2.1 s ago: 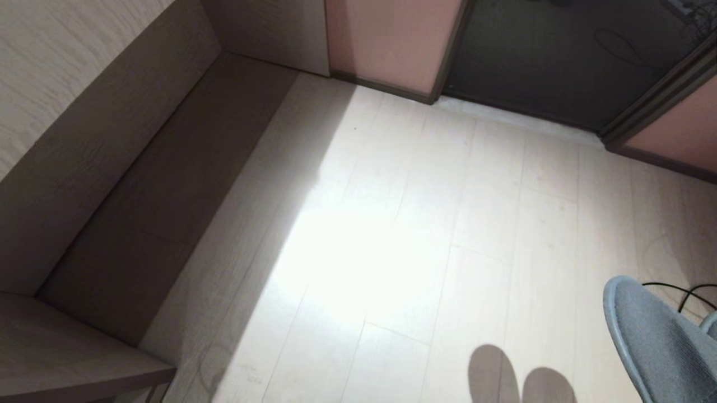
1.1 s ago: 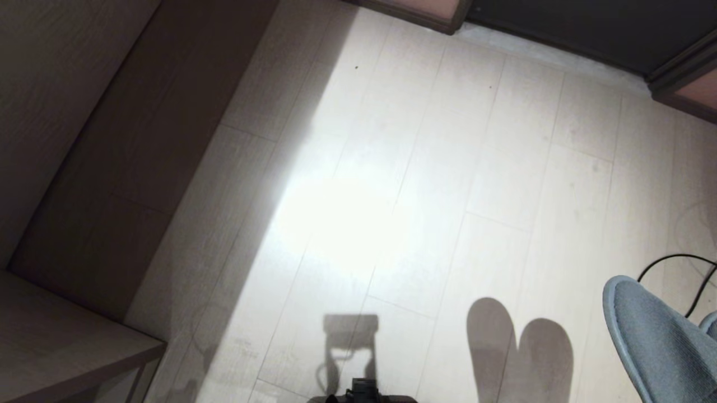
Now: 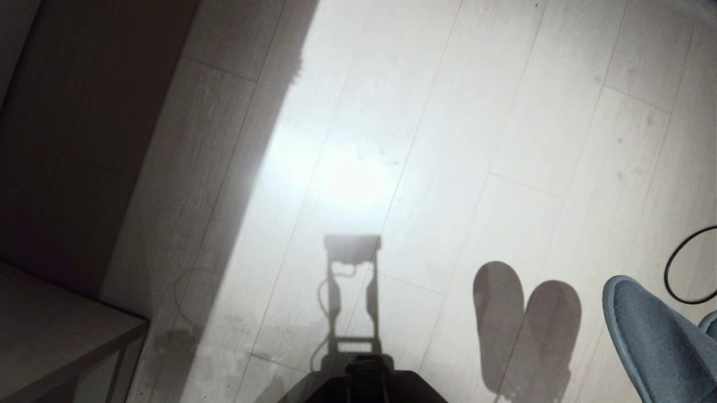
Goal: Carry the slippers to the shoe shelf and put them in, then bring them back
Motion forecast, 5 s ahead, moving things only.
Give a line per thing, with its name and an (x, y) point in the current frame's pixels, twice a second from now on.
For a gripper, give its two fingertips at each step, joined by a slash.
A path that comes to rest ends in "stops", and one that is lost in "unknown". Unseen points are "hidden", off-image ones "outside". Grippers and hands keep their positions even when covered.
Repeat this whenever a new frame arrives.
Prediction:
grey slipper: (664, 351) (664, 351) (663, 351) (656, 303) (650, 255) (578, 123) (499, 31) (403, 39) (335, 71) (316, 102) (303, 123)
grey slipper: (710, 328) (710, 328) (709, 328) (705, 268) (701, 207) (647, 106) (564, 37) (465, 45) (391, 80) (370, 114) (361, 124)
robot's right gripper: outside outside outside outside outside (609, 107)/(611, 106) outside (422, 16)/(424, 15) (362, 70)/(363, 70) (340, 97)/(342, 97) (324, 113)/(346, 109)

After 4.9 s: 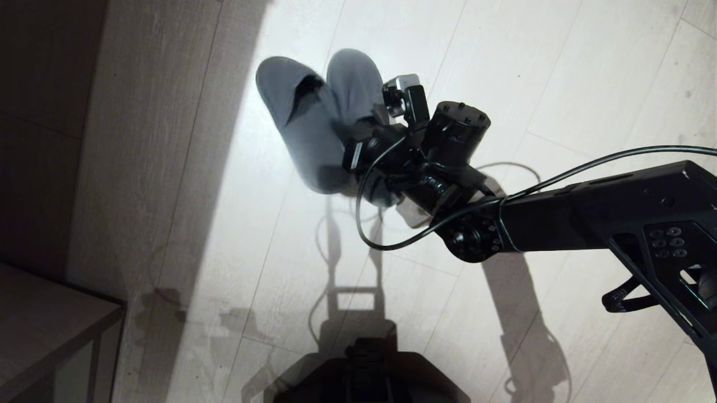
grey slipper: (304, 124) (301, 121) (301, 121) (301, 121) (301, 121) (301, 121) (301, 121) (302, 125) (307, 143) (312, 164) (315, 184)
grey slipper: (363, 127) (356, 116) (355, 115) (355, 115) (355, 115) (355, 115) (355, 115) (355, 120) (355, 138) (355, 160) (354, 181)
robot's right gripper: (330, 110)/(343, 108) (316, 118)/(353, 112) (313, 134)/(359, 125) (318, 137)/(359, 130) (420, 168)/(422, 167) (649, 185)/(650, 184) outside outside outside outside outside

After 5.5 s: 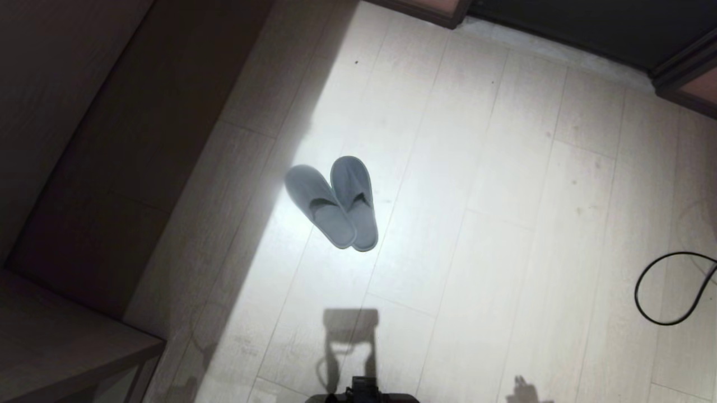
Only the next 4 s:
grey slipper: (319, 206) (322, 224) (324, 241) (325, 258) (326, 275) (327, 292) (328, 309) (328, 328) (329, 346)
grey slipper: (354, 203) (354, 220) (354, 238) (354, 256) (354, 274) (354, 291) (354, 308) (354, 326) (354, 344)

